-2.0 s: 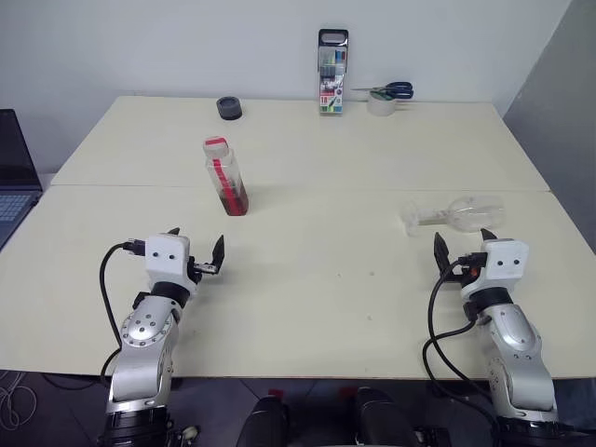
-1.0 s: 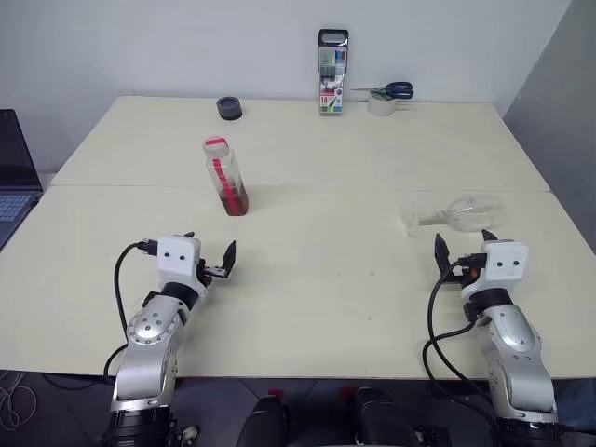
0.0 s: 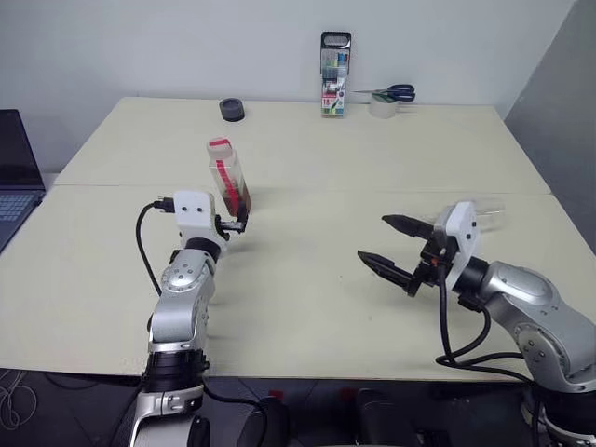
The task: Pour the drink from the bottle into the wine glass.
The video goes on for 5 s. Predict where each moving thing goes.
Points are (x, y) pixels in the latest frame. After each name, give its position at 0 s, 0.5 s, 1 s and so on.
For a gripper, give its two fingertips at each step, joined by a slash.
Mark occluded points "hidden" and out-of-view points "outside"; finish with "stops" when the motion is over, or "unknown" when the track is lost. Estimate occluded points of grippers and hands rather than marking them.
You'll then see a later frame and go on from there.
clear bottle with red stripe: (227, 180) (227, 180) (227, 180) (227, 180) (228, 182) (251, 190) (294, 203) (318, 216) (342, 229) stops
bottle cap with red stripe: (216, 146) (216, 146) (216, 146) hidden hidden (246, 157) (290, 171) (317, 184) (343, 197) (347, 202) (346, 203)
left gripper: (202, 193)/(244, 198) (205, 174)/(248, 180) (207, 156)/(250, 160) (212, 154)/(249, 157) (217, 157)/(243, 158) (240, 164)/(266, 168) (292, 176)/(313, 187) (325, 190)/(339, 206) (358, 204)/(365, 225) (363, 209)/(368, 234) (361, 210)/(366, 236)
right gripper: (358, 251)/(382, 218) (345, 250)/(368, 213) (345, 249)/(367, 212) (345, 244)/(367, 207) (346, 237)/(369, 201) (352, 235)/(376, 200) (354, 236)/(380, 202) (341, 228)/(370, 193) (329, 220)/(360, 185) (324, 211)/(357, 177) (323, 210)/(355, 177)

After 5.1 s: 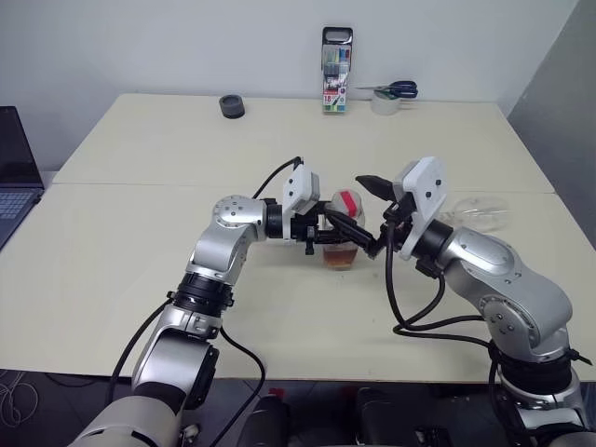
right gripper: (323, 210)/(355, 178) (327, 214)/(342, 192) (332, 212)/(353, 183) (330, 207)/(363, 175) (321, 210)/(355, 181) (321, 205)/(351, 182) (325, 202)/(343, 185) (331, 212)/(346, 186) (325, 208)/(359, 177) (317, 196)/(353, 173) (321, 191)/(341, 175)

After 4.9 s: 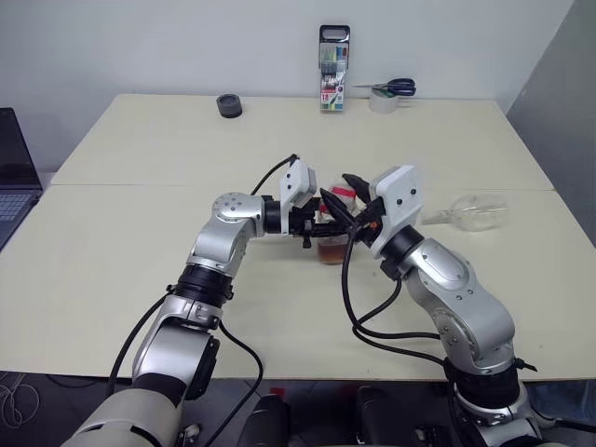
right gripper: (320, 188)/(342, 174) (323, 200)/(339, 181) (324, 218)/(346, 185) (321, 204)/(353, 179) (322, 197)/(356, 175) (324, 197)/(346, 180) (320, 210)/(342, 180) (322, 200)/(354, 169) (320, 194)/(358, 166) (319, 195)/(357, 169) (322, 190)/(343, 174)

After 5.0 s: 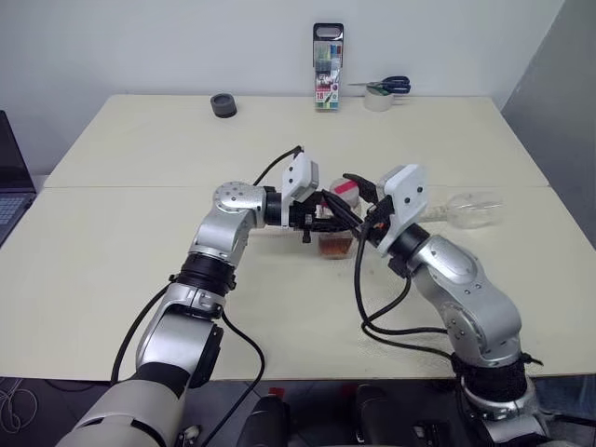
right gripper: (322, 190)/(343, 174) (321, 202)/(344, 166) (327, 196)/(359, 162) (332, 200)/(365, 166) (329, 206)/(360, 169) (332, 199)/(365, 166) (338, 204)/(371, 170) (327, 199)/(361, 163) (329, 194)/(363, 161) (334, 197)/(369, 163) (339, 202)/(372, 168)

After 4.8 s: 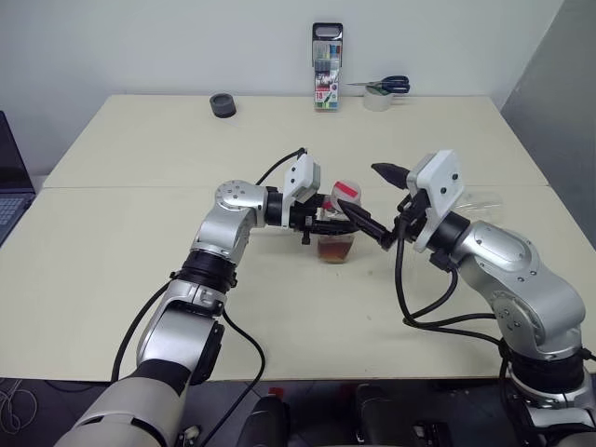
clear bottle with red stripe: (339, 224) (338, 224) (336, 223) (336, 223) (337, 223) (338, 224) (326, 219) (314, 214) (287, 199) (229, 182) (191, 186)
bottle cap with red stripe: (346, 194) (346, 193) (343, 191) (343, 191) (344, 193) (345, 194) (389, 222) (433, 250) (455, 273) hidden hidden
left gripper: (358, 201)/(362, 227) (357, 200)/(361, 226) (355, 199)/(360, 224) (355, 199)/(360, 224) (355, 200)/(360, 225) (357, 201)/(362, 227) (342, 195)/(349, 219) (327, 190)/(336, 210) (297, 173)/(310, 190) (227, 155)/(249, 167) (182, 158)/(207, 166)
right gripper: (337, 200)/(371, 166) (341, 205)/(374, 171) (348, 202)/(381, 169) (349, 203)/(382, 170) (335, 209)/(365, 174) (321, 204)/(350, 172) (369, 226)/(395, 205) (417, 248)/(440, 238) (430, 264)/(453, 257) (378, 253)/(405, 224) (317, 241)/(343, 209)

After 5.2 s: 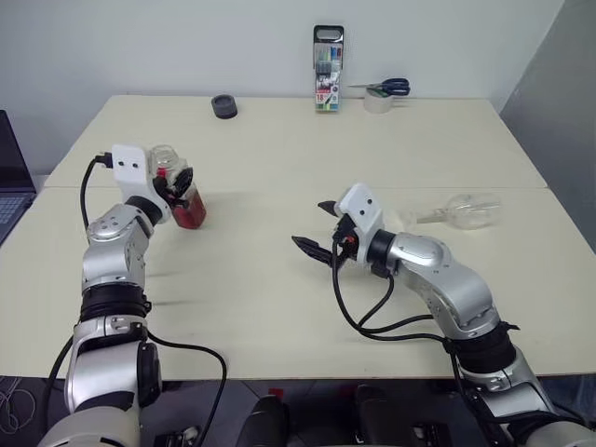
clear bottle with red stripe: (178, 189) (176, 191) (182, 190) (192, 187) (167, 197) (167, 197) (167, 197) (167, 197) (167, 197) (167, 197) (173, 194)
clear wine glass: (454, 213) (454, 213) (458, 215) (465, 218) (448, 212) (448, 212) (444, 207) (435, 191) (414, 201) (316, 191) (290, 201)
left gripper: (167, 161)/(192, 168) (166, 178)/(206, 186) (180, 202)/(219, 216) (200, 230)/(235, 254) (293, 212)/(300, 253) (305, 210)/(309, 251) (305, 213)/(308, 255) (294, 220)/(302, 260) (271, 227)/(288, 262) (228, 228)/(257, 259) (213, 223)/(247, 251)
right gripper: (292, 237)/(318, 204) (287, 233)/(314, 201) (322, 240)/(351, 215) (381, 247)/(414, 236) (427, 204)/(453, 233) (423, 207)/(446, 234) (423, 204)/(432, 221) (413, 205)/(422, 213) (392, 219)/(403, 215) (301, 210)/(312, 207) (282, 220)/(292, 217)

